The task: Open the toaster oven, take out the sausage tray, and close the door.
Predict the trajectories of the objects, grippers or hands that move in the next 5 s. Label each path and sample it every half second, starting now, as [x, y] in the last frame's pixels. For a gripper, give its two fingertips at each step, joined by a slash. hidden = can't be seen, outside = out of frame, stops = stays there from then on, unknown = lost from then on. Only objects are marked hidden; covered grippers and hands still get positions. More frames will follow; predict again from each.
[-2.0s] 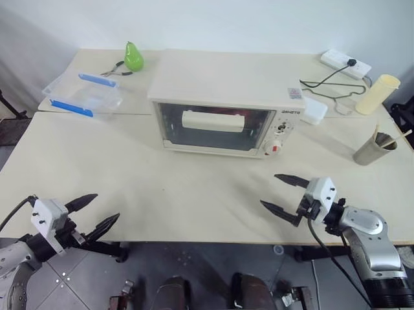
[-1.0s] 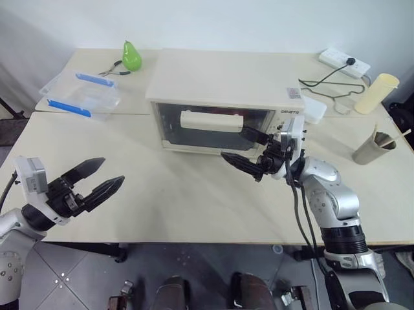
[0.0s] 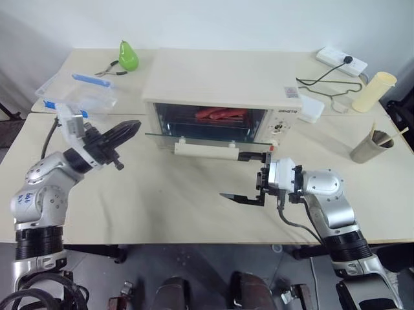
glass toaster oven door with white handle: [207, 145] [211, 161] [204, 173] [203, 177] [200, 177] [199, 177] [198, 177] stops
ridged metal baking tray: [206, 110] [217, 110] [208, 110] [206, 111] [203, 111] [200, 111] [199, 110] [195, 111] stops
red sausage: [212, 110] [220, 110] [213, 110] [211, 110] [207, 110] [204, 109] [203, 109] [200, 110] stops
red sausage: [228, 113] [236, 114] [229, 113] [227, 113] [223, 112] [221, 112] [220, 111] [217, 111] stops
left gripper: [139, 120]/[141, 123] [167, 144]/[169, 146] [174, 166]/[176, 168] [159, 170]/[167, 178] [135, 165]/[153, 181] [132, 156]/[154, 176] [138, 136]/[160, 157] [147, 125]/[168, 145] [146, 127]/[167, 147] [140, 132]/[161, 152] [134, 138]/[155, 158]
right gripper: [226, 155]/[219, 194] [255, 179]/[249, 213] [267, 158]/[254, 190] [233, 137]/[223, 161] [211, 120]/[209, 129] [198, 119]/[199, 121] [196, 119]/[197, 122] [194, 124]/[195, 126] [193, 125]/[194, 127] [193, 123]/[194, 125] [192, 121]/[193, 123]

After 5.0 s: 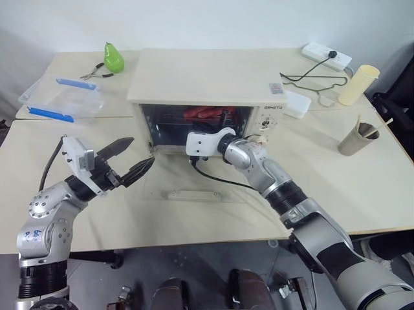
glass toaster oven door with white handle: [195, 178] [195, 178] [195, 178] [207, 180] [210, 181] [211, 182] [214, 181] [210, 181] stops
ridged metal baking tray: [195, 111] [195, 111] [197, 119] [208, 136] [210, 140] [211, 142] [215, 158] [213, 162] [211, 165] stops
red sausage: hidden hidden [185, 110] [197, 125] [198, 129] [197, 131] [199, 147] [195, 152] stops
red sausage: [199, 110] [199, 110] [201, 123] [213, 140] [215, 143] [215, 145] [220, 159] [209, 156] stops
red sausage: [216, 112] [216, 112] [217, 126] [230, 143] [233, 145] [233, 146] [237, 158] [226, 153] stops
left gripper: [134, 138]/[155, 158] [138, 120]/[159, 139] [146, 115]/[166, 136] [144, 119]/[162, 138] [150, 124]/[166, 144] [156, 128]/[171, 150] [159, 131]/[172, 151] [154, 152]/[165, 165] [170, 179]/[169, 181] [191, 170]/[186, 174] [193, 167]/[190, 172]
right gripper: [192, 121]/[193, 123] [192, 121]/[193, 124] [193, 136]/[194, 139] [203, 156]/[203, 158] [206, 160]/[206, 162] [207, 161]/[207, 163] [216, 174]/[216, 176] [220, 177]/[220, 179] [221, 181]/[221, 183] stops

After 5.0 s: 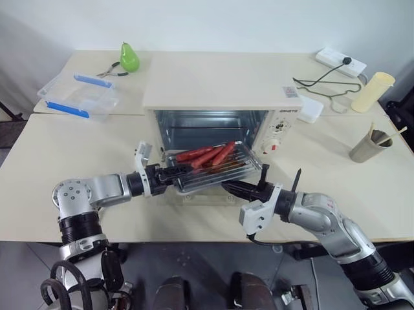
glass toaster oven door with white handle: [208, 181] [212, 181] [210, 181] [208, 181] [207, 179] [207, 173] [208, 134] stops
ridged metal baking tray: [213, 166] [214, 166] [179, 182] [143, 198] [105, 195] [74, 175] [91, 181] [129, 199] [169, 200] [198, 204] [204, 203]
red sausage: [195, 154] [196, 152] [159, 172] [123, 193] [87, 197] [60, 187] [69, 192] [113, 201] [152, 195] [180, 193] [188, 192]
red sausage: [208, 156] [209, 156] [182, 176] [156, 196] [125, 194] [93, 170] [112, 177] [153, 199] [184, 207] [206, 215] [210, 215]
red sausage: [224, 153] [230, 152] [203, 165] [176, 179] [139, 172] [99, 151] [119, 158] [173, 183] [206, 202] [228, 218] [230, 219]
left gripper: [193, 167]/[190, 172] [194, 172]/[192, 175] [160, 194]/[158, 197] [126, 215]/[124, 219] [94, 216]/[94, 220] [74, 200]/[74, 205] [90, 205]/[90, 209] [117, 219]/[116, 223] [148, 211]/[146, 214] [171, 207]/[168, 210] [179, 203]/[175, 206]
right gripper: [221, 183]/[221, 185] [223, 184]/[223, 186] [246, 186]/[246, 188] [270, 187]/[270, 189] [268, 188]/[268, 190] [247, 187]/[247, 189] [253, 130]/[252, 132] [271, 159]/[269, 168] [287, 175]/[281, 199] [297, 187]/[287, 219] [296, 187]/[286, 220]

